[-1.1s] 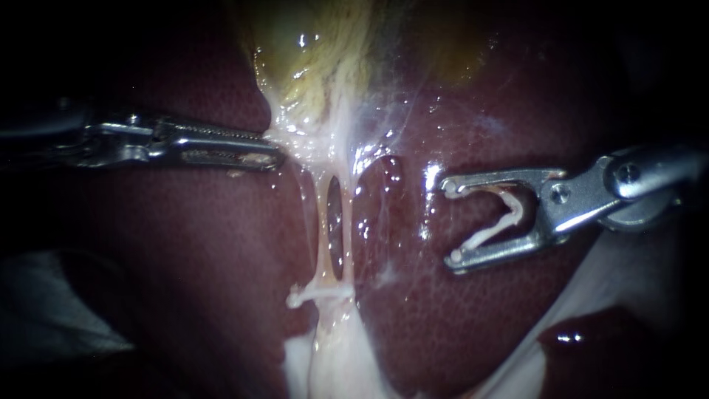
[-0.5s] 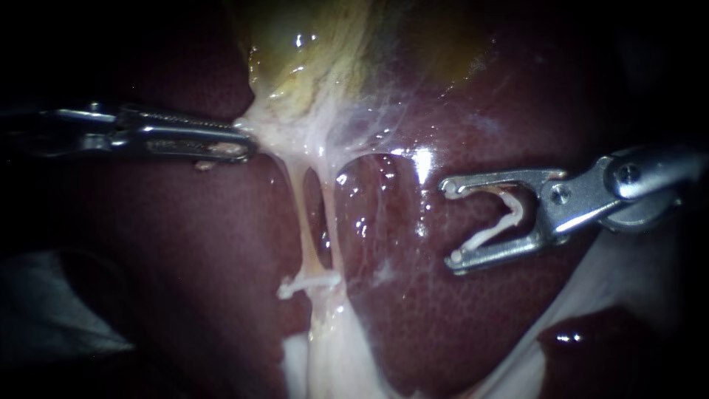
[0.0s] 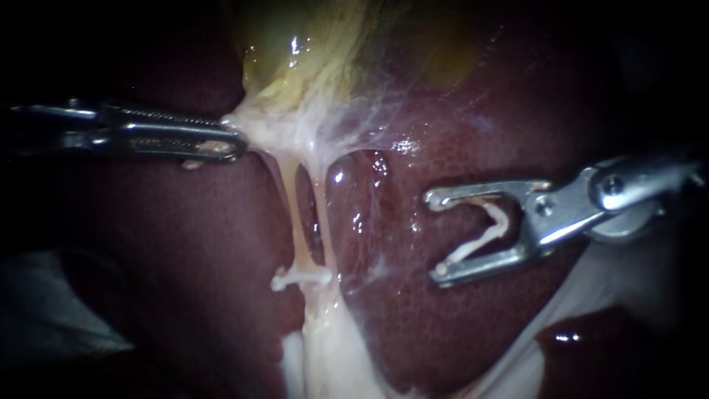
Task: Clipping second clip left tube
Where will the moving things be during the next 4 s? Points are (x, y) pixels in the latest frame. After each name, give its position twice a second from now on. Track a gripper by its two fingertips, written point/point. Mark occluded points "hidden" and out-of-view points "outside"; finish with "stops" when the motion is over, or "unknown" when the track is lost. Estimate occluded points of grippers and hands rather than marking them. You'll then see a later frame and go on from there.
white surgical clip: (474, 231) (414, 248) (370, 260) (347, 269) (328, 276) (310, 285) (294, 302) (285, 315) (280, 314)
right gripper: (427, 198)/(434, 277) (370, 219)/(367, 290) (333, 234)/(323, 297) (312, 245)/(305, 305) (293, 253)/(294, 311) (274, 264)/(281, 321) (256, 281)/(260, 339) (246, 303)/(250, 347) (240, 314)/(245, 334)

